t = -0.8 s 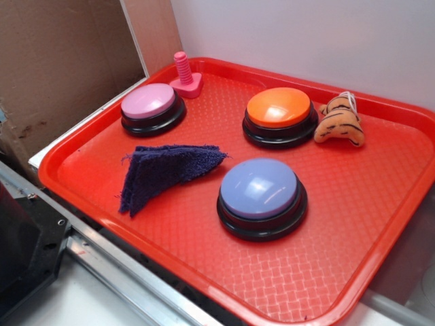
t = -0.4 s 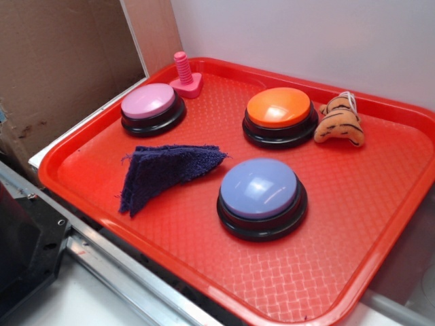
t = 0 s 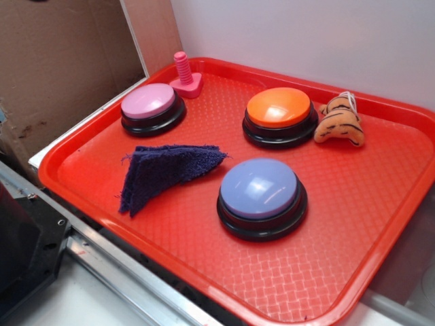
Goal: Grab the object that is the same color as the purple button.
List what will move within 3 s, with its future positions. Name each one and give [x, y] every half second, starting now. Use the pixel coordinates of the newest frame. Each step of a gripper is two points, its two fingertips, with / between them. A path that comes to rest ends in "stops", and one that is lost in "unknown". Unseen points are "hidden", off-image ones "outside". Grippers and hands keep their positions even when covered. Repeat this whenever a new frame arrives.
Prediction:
dark purple folded cloth: [165, 171] [165, 171] [165, 171] [165, 171] [165, 171] [166, 174] [167, 153]
robot's right gripper: outside [40, 55]/[55, 78] [97, 123]/[107, 144] [152, 155]/[166, 175] [147, 163]/[160, 183] [143, 174]/[150, 183] [146, 144]/[151, 152]

